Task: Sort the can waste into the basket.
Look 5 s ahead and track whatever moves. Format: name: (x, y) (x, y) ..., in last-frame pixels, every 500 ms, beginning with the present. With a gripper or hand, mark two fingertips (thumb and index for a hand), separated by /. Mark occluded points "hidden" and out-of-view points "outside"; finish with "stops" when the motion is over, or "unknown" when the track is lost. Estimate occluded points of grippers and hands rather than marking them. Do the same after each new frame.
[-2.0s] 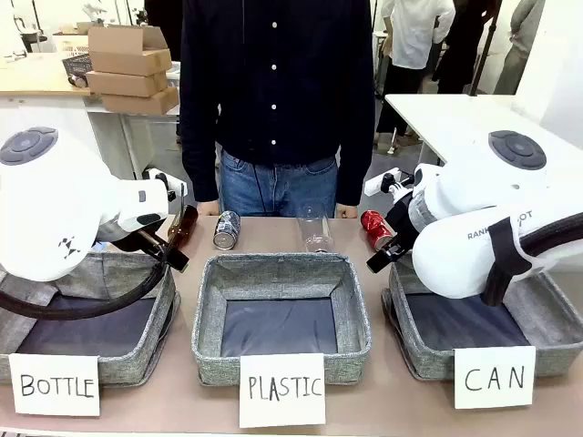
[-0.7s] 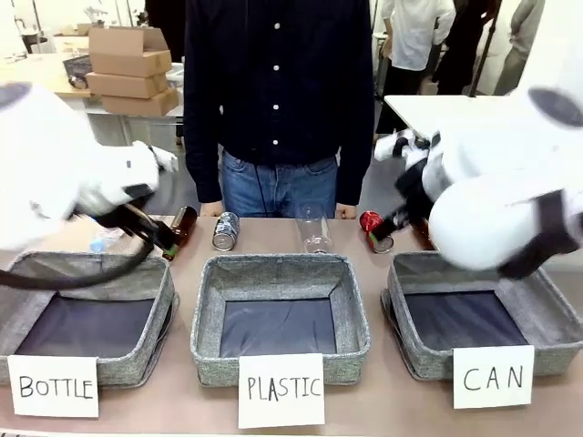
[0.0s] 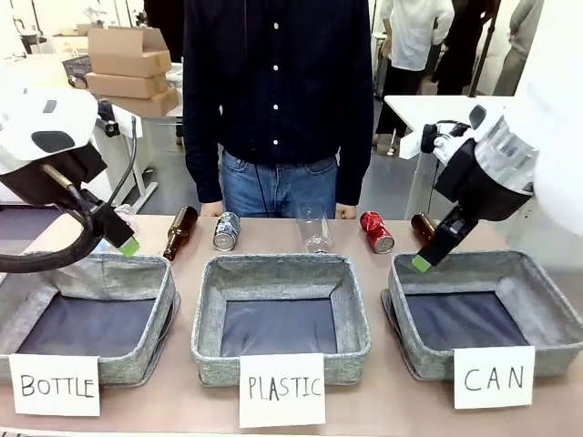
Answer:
brown glass bottle: (180, 230) (180, 230) (180, 230) (180, 231) (180, 232) (223, 111) hidden (195, 138) (128, 245) (94, 323) (104, 324)
hand on the left: (221, 219)/(214, 227) (221, 219)/(214, 227) (217, 220)/(208, 227) (207, 224)/(191, 229) (197, 228)/(175, 232) (242, 117)/(213, 90) outside (221, 128)/(187, 125) (150, 241)/(108, 243) (155, 260)/(124, 267) (215, 181)/(209, 193)
hand on the right: (337, 218)/(343, 225) (338, 218)/(344, 225) (338, 218)/(344, 225) (337, 218)/(343, 224) (336, 218)/(343, 224) (336, 217)/(343, 223) (336, 217)/(343, 224) (337, 217)/(344, 223) (336, 214)/(343, 219) (331, 215)/(338, 219) (325, 216)/(332, 221)
robot's left gripper: (132, 250)/(99, 224) (127, 214)/(103, 211) (91, 129)/(105, 176) (95, 121)/(111, 174) (89, 117)/(108, 172) stops
robot's right gripper: (448, 234)/(420, 263) (448, 233)/(424, 240) (492, 203)/(511, 162) (493, 194)/(516, 145) (498, 196)/(521, 147) (432, 187)/(412, 162) (440, 199)/(407, 191) (428, 198)/(396, 193) (403, 212)/(373, 212) (387, 233)/(357, 234) (384, 233)/(367, 234)

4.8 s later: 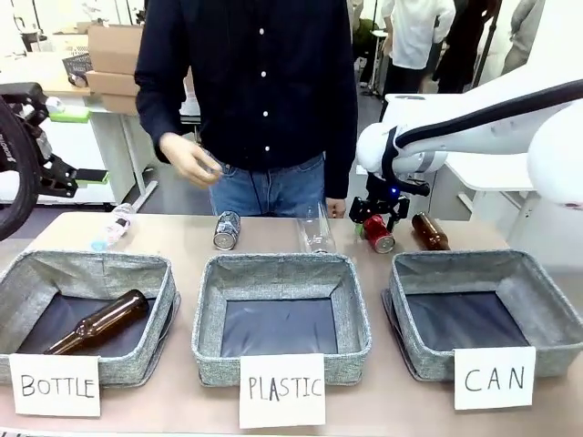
red soda can: (378, 232) (383, 229) (385, 226) (406, 208) (481, 199) (512, 270) (507, 267) (472, 305) (457, 320) stops
large clear plastic bottle: (315, 233) (315, 233) (315, 233) (315, 233) (315, 233) (307, 181) hidden (281, 15) (276, 188) (275, 317) (278, 325)
hand on the left: (220, 169)/(214, 183) (208, 199)/(201, 209) (203, 216)/(196, 224) (213, 216)/(206, 224) (225, 217)/(218, 225) (220, 217)/(212, 225) (221, 216)/(214, 224) (219, 216)/(211, 225) (213, 216)/(206, 224) (210, 216)/(203, 224) (207, 216)/(200, 224)
hand on the right: (328, 217)/(334, 221) (322, 216)/(328, 221) (319, 216)/(325, 221) (316, 202)/(322, 208) (300, 205)/(333, 229) (285, 172)/(322, 198) outside (279, 7)/(296, 0) (279, 171)/(285, 181) (280, 262)/(290, 282) (300, 232)/(312, 244)
robot's right gripper: (385, 234)/(362, 235) (380, 237)/(373, 237) (380, 237)/(375, 237) (383, 222)/(380, 222) (466, 222)/(463, 222) (497, 291)/(496, 292) (503, 278)/(487, 285) (500, 276)/(484, 281) (479, 247)/(462, 238) (475, 189)/(481, 153) (471, 205)/(470, 175)

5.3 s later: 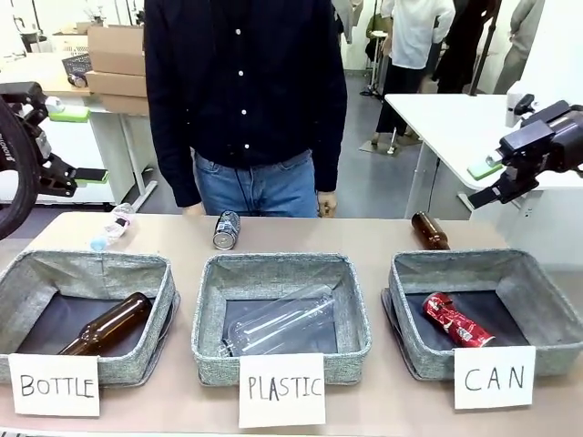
black Pepsi can: (227, 230) (227, 230) (227, 230) (227, 230) (227, 230) (227, 230) (227, 230) (227, 230) (226, 230) (223, 226) (204, 204)
brown glass bottle: (432, 234) (432, 234) (432, 234) (432, 234) (432, 234) (432, 234) (379, 191) (310, 34) (293, 1) stops
hand on the left: (204, 217)/(197, 225) (199, 218)/(192, 226) (200, 218)/(193, 226) (218, 217)/(211, 225) (225, 216)/(218, 224) (224, 216)/(217, 224) (224, 216)/(217, 224) outside outside outside (224, 217)/(217, 225)
hand on the right: (320, 214)/(325, 219) (315, 215)/(321, 220) (316, 215)/(322, 220) (328, 215)/(335, 219) (418, 200)/(437, 206) (420, 239)/(446, 239) (365, 190)/(390, 191) (308, 42)/(316, 32) (291, 5)/(300, 0) stops
robot's left gripper: (90, 118)/(108, 173) (90, 118)/(108, 173) (93, 128)/(103, 175) (159, 192)/(125, 199) (210, 213)/(172, 209) (212, 215)/(176, 213) (242, 219)/(210, 220) (240, 233)/(220, 233) (242, 232)/(224, 231) (241, 230)/(225, 230) (226, 202)/(208, 204)

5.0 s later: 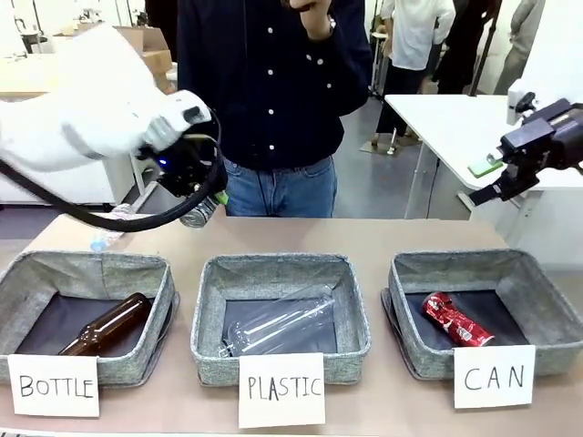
red soda can: (457, 320) (457, 320) (457, 320) (457, 320) (457, 320) (468, 319) (485, 315) stops
black Pepsi can: (204, 204) (225, 217) (246, 230) (356, 256) (473, 287) (475, 309) (460, 337) (471, 337) stops
hand on the left: (224, 217)/(217, 225) (223, 217)/(216, 225) (222, 217)/(214, 225) outside outside outside outside outside (222, 215)/(215, 223) (235, 206)/(229, 216) (250, 80)/(241, 85)
robot's left gripper: (226, 202)/(208, 204) (199, 234)/(188, 233) (248, 219)/(234, 220) (463, 287)/(447, 274) (541, 307)/(524, 288) (522, 308)/(504, 288) (527, 307)/(497, 273) (456, 271)/(419, 256) (358, 171)/(326, 195) (161, 100)/(159, 154) (133, 88)/(138, 146)
robot's right gripper: (473, 202)/(472, 172) (473, 202)/(472, 172) (486, 188)/(484, 158) outside outside outside outside outside (552, 161)/(549, 131) (478, 152)/(476, 109) (481, 151)/(478, 106)

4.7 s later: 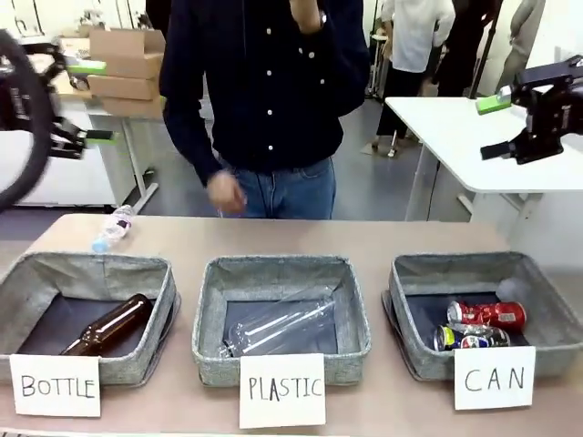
brown glass bottle: hidden hidden (240, 14) (89, 240) (69, 318) (73, 323) stops
hand on the left: (244, 199)/(238, 212) (253, 0)/(243, 0) (245, 21)/(227, 0) (105, 235)/(71, 232) (77, 288)/(38, 298) (191, 229)/(177, 236) (211, 215)/(203, 222) (180, 214)/(162, 219) (131, 211)/(91, 210) outside outside
hand on the right: outside outside (312, 182)/(318, 196) (321, 207)/(326, 213) (320, 213)/(326, 218) (312, 215)/(319, 220) (310, 215)/(317, 220) (312, 215)/(319, 221) (317, 217)/(324, 222) (323, 217)/(330, 223) (329, 218)/(335, 223)
robot's left gripper: (102, 68)/(115, 131) (142, 93)/(146, 150) (138, 90)/(142, 147) stops

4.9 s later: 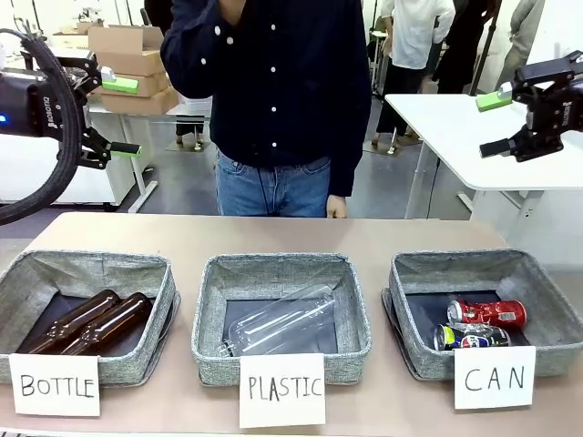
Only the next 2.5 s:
large clear plastic bottle: (279, 323) (279, 323) (279, 323) (288, 318) stops
small water bottle with blue cap: hidden hidden (230, 287) (236, 313) (238, 320) (238, 320)
hand on the left: outside outside (253, 276)/(210, 290) (255, 277)/(224, 299) (247, 219)/(236, 231) (217, 212)/(210, 220)
hand on the right: (329, 218)/(335, 223) (328, 218)/(334, 223) (332, 217)/(338, 222) (332, 217)/(339, 222) (327, 217)/(333, 223) (317, 217)/(324, 222)

